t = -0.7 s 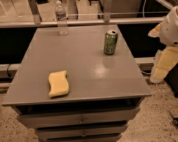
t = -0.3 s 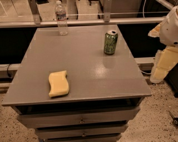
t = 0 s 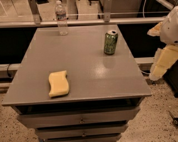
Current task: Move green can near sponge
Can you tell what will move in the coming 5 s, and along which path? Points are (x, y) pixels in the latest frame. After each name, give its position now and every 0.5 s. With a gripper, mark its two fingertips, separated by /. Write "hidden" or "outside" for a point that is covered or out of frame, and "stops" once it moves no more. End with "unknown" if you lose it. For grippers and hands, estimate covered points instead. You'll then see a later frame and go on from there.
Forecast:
green soda can: (111, 42) (111, 42) (111, 42) (111, 42) (111, 42) (110, 43) (111, 41) (111, 39) (107, 40) (100, 44) (88, 54)
robot gripper: (152, 78)/(148, 33) (141, 69)/(143, 31) (129, 62)/(137, 31) (119, 56)/(130, 31) (111, 52)/(124, 31) (106, 47)/(113, 34) (104, 44)/(110, 34) (105, 42)/(109, 33) (101, 43)/(106, 34) (93, 47)/(99, 36) (82, 57)/(87, 45)

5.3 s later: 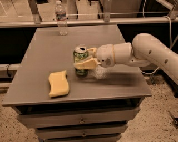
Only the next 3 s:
green soda can: (81, 61) (74, 65) (66, 69) stops
yellow sponge: (59, 84) (56, 84) (54, 85) stops
robot gripper: (75, 65)/(80, 52) (68, 70)/(73, 56) (60, 75)/(65, 60) (60, 77)/(64, 59) (68, 74)/(73, 51) (80, 69)/(87, 40) (92, 63)/(101, 28)

